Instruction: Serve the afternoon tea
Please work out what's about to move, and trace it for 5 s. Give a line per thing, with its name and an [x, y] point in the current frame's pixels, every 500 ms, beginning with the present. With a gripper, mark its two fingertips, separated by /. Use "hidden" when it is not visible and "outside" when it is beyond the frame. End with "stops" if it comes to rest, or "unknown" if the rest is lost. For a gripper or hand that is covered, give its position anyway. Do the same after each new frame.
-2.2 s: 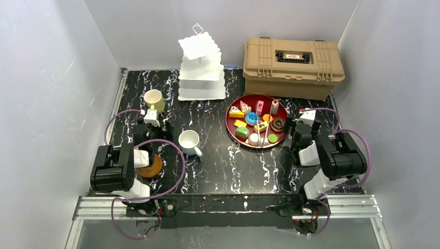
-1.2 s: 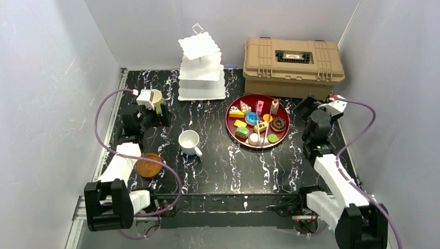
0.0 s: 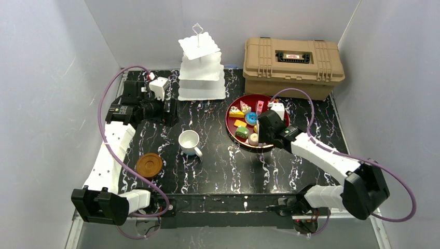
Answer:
metal serving tongs: [263, 130] [263, 130] [260, 124] [252, 109] [211, 121] [194, 131] [193, 135] [195, 139] [196, 140] [203, 133] [208, 124]
robot's left gripper: [160, 115]/[179, 120] [161, 115]/[180, 122] [168, 114]/[183, 126] [181, 109]/[189, 130] [188, 123]/[189, 146] [188, 138]/[185, 158] [186, 135]/[186, 155] [186, 140]/[186, 147] [185, 147]/[185, 155] [195, 132]/[196, 138] [195, 131]/[196, 138]
robot's right gripper: [263, 137]/[275, 138] [263, 135]/[272, 136] [268, 134]/[268, 134] [268, 121]/[268, 121] [225, 138]/[225, 138] [212, 137]/[212, 137] [213, 139]/[213, 139] [213, 139]/[213, 139] [203, 149]/[213, 124] [210, 149]/[221, 123] [205, 135]/[218, 110]

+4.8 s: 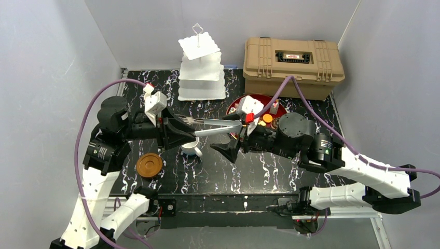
metal serving tongs: [208, 127] [208, 121] [209, 116] [210, 121] [231, 164] [243, 184] [243, 184] [243, 184] [243, 184] [243, 184] [236, 176]
robot's left gripper: [195, 131]/[196, 137] [194, 128]/[196, 133] [195, 126]/[196, 131] [195, 124]/[197, 130] [183, 102]/[196, 116] [189, 102]/[200, 116] [190, 107]/[200, 122] [190, 109]/[200, 125] stops
robot's right gripper: [210, 143]/[221, 118] [203, 124]/[213, 103] [195, 125]/[201, 105] [197, 119]/[203, 105] [218, 108]/[218, 108] [223, 151]/[232, 141] [231, 182]/[242, 173] [233, 171]/[247, 167] [232, 170]/[247, 165] [238, 176]/[253, 173] [231, 172]/[246, 168]

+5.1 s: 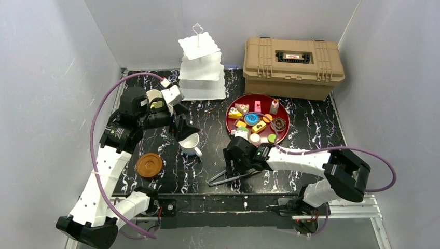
metal serving tongs: [234, 174] [228, 169] [219, 166] [226, 168] [220, 159] [216, 149] [214, 141] [213, 132] [216, 124] [217, 109] [219, 105]
robot's left gripper: [191, 112]/[200, 128] [190, 114]/[199, 131] [190, 115]/[198, 132] [191, 116]/[199, 134] [201, 141]/[198, 162] [200, 154]/[198, 159] [201, 153]/[201, 154] [204, 140]/[204, 141] [202, 130]/[202, 131] [202, 118]/[202, 119] [201, 115]/[201, 116]
robot's right gripper: [227, 169]/[241, 165] [217, 164]/[232, 160] [212, 166]/[217, 163] [223, 172]/[223, 172] [224, 164]/[224, 164] [214, 165]/[214, 165] [216, 150]/[226, 132] [229, 137]/[238, 122] [233, 133]/[239, 118] [228, 116]/[234, 106] [227, 110]/[227, 96]

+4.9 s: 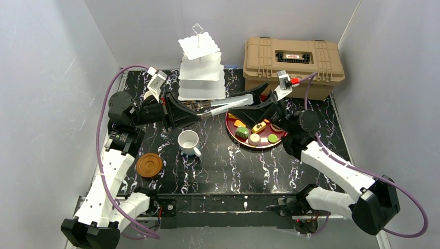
robot's left gripper: [201, 116]/[202, 117] [201, 113]/[201, 113] [201, 112]/[201, 113] [201, 112]/[201, 113] [201, 110]/[202, 115] [197, 100]/[202, 114] [206, 106]/[213, 129] [204, 105]/[209, 118] [206, 110]/[208, 115] [206, 110]/[209, 117] [203, 106]/[212, 129]
robot's right gripper: [229, 108]/[229, 95] [222, 109]/[222, 96] [216, 108]/[215, 100] [215, 104]/[214, 96] [217, 103]/[217, 98] [220, 106]/[225, 102] [207, 104]/[213, 102] [205, 108]/[211, 105] [203, 107]/[211, 103] [203, 107]/[209, 104] [208, 108]/[212, 106]

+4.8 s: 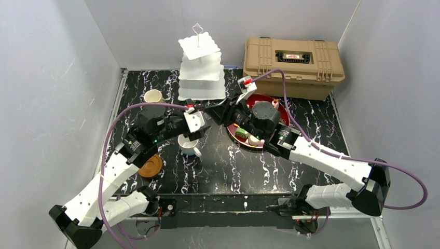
metal serving tongs: [214, 108] [229, 111] [245, 112] [246, 113] [246, 113] [247, 114] [248, 115] [249, 115] [250, 116] stops
white three-tier cake stand: [201, 70] [201, 70] [201, 70] [201, 70] [201, 70] [201, 70] [201, 76] [200, 87] [200, 100] [199, 105] [199, 105]
robot's left gripper: [205, 107]/[211, 125] [193, 80]/[210, 98] [186, 48]/[206, 57] [194, 40]/[212, 47] [195, 32]/[208, 36] [199, 38]/[204, 39] [199, 39]/[200, 40] [198, 50]/[199, 50] [199, 67]/[200, 68] [192, 66]/[206, 74] [174, 78]/[192, 89]
robot's right gripper: [206, 108]/[210, 106] [221, 106]/[226, 104] [232, 106]/[238, 105] [230, 108]/[236, 106] [231, 110]/[236, 108] [233, 110]/[238, 108] [233, 111]/[238, 110] [235, 112]/[240, 110] [240, 110]/[246, 108] [242, 109]/[248, 108] [245, 109]/[251, 107]

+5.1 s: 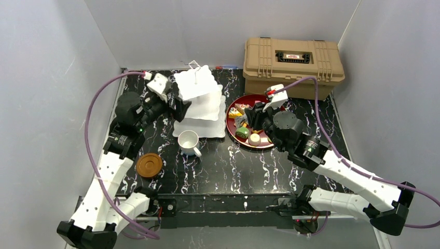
metal serving tongs: [253, 116] [253, 116] [254, 116] [255, 116] [256, 116] [256, 117] [256, 118] [256, 121] [256, 121] [258, 123] [259, 125]
white three-tier cake stand: [199, 105] [199, 105] [199, 105] [199, 105] [199, 105] [199, 105] [199, 105] [199, 105] [199, 105] [199, 106] [199, 116]
white and blue mug: [190, 142] [190, 142] [188, 143] [177, 143] [161, 139] [157, 136] stops
robot's left gripper: [173, 89]/[191, 101] [175, 129]/[184, 133] [177, 137]/[182, 140] [171, 135]/[172, 135] [151, 131]/[152, 131] [144, 129]/[152, 131] [142, 111]/[158, 113] [174, 73]/[186, 81] [192, 69]/[203, 75] [201, 71]/[203, 72] [200, 78]/[201, 78]
robot's right gripper: [246, 109]/[252, 107] [247, 109]/[252, 107] [247, 108]/[253, 107] [248, 108]/[254, 107] [249, 108]/[255, 106] [249, 110]/[255, 108] [251, 110]/[257, 109] [250, 111]/[256, 109] [252, 109]/[258, 108] [255, 111]/[261, 110] [256, 114]/[262, 114]

